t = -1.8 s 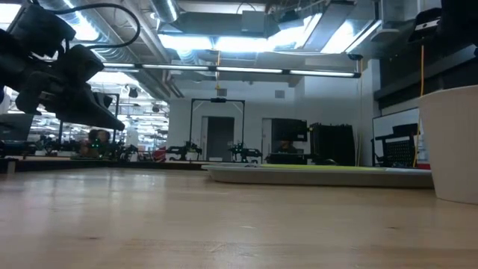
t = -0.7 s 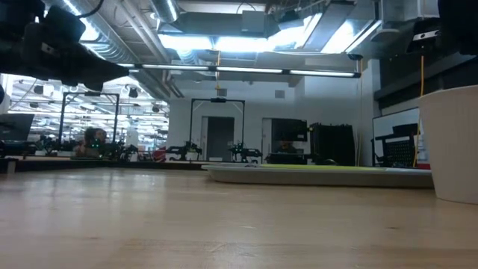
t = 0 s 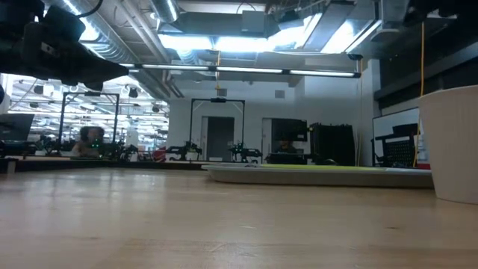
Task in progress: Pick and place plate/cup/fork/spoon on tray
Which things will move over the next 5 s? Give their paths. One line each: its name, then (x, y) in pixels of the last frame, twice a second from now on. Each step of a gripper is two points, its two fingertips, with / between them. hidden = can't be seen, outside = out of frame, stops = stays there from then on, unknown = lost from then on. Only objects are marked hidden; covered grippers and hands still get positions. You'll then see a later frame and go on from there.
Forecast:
beige paper cup: (474, 144) (474, 144) (474, 144) (474, 144) (474, 144) (474, 144) (474, 144) (474, 144) (473, 144) (434, 115) (385, 79)
robot's right gripper: outside (376, 40)/(373, 43) (375, 72)/(374, 75) (381, 94)/(380, 97) (381, 96)/(381, 99) (366, 93)/(366, 97) (391, 96)/(388, 104) (448, 94)/(430, 105) (448, 126)/(428, 131) (425, 139)/(422, 140) (393, 74)/(393, 74)

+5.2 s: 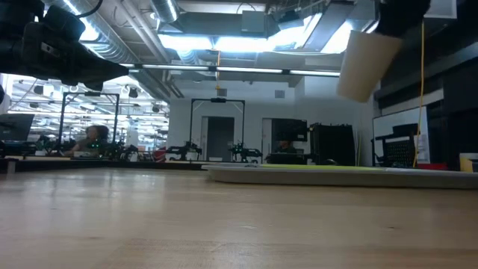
beige paper cup: (366, 65) (367, 90) (364, 122) (371, 149) (365, 149) (367, 150) (370, 151) (372, 151) (376, 151) stops
robot's right gripper: (375, 60)/(375, 60) (382, 83)/(382, 83) (372, 120)/(372, 120) (379, 146)/(379, 146) (375, 145)/(376, 145) (380, 146)/(382, 146) (379, 146)/(382, 146) (376, 145)/(384, 145) (382, 132)/(390, 133) (365, 108)/(372, 112) (346, 42)/(345, 54)

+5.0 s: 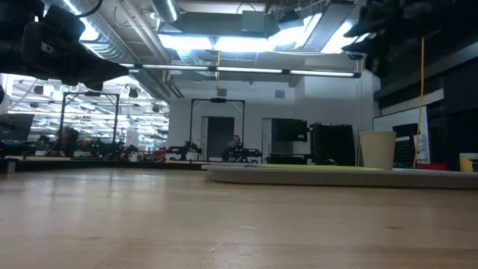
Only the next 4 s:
robot's right gripper: (346, 42)/(345, 54) outside/(384, 12) (409, 41)/(394, 53) (423, 45)/(407, 54) (405, 61)/(393, 66) (382, 88)/(375, 93) (383, 71)/(376, 78) stops

